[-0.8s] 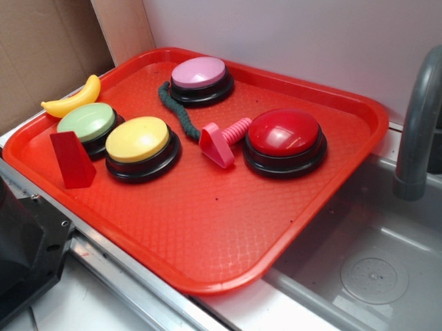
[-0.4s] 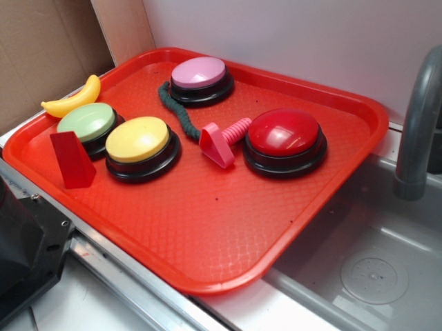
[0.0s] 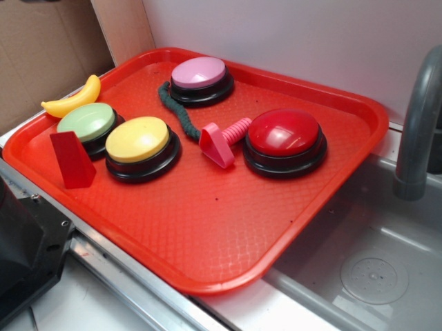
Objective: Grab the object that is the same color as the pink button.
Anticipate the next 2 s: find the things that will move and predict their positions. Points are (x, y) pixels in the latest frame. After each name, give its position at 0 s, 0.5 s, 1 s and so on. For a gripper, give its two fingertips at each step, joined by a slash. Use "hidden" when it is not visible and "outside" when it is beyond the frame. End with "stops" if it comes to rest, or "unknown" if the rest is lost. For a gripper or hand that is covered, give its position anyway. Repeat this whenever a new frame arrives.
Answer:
robot's right gripper: (13, 3)/(58, 3) (83, 60)/(145, 46) (154, 113)/(212, 89) (180, 143)/(228, 111) (201, 159)/(242, 130)

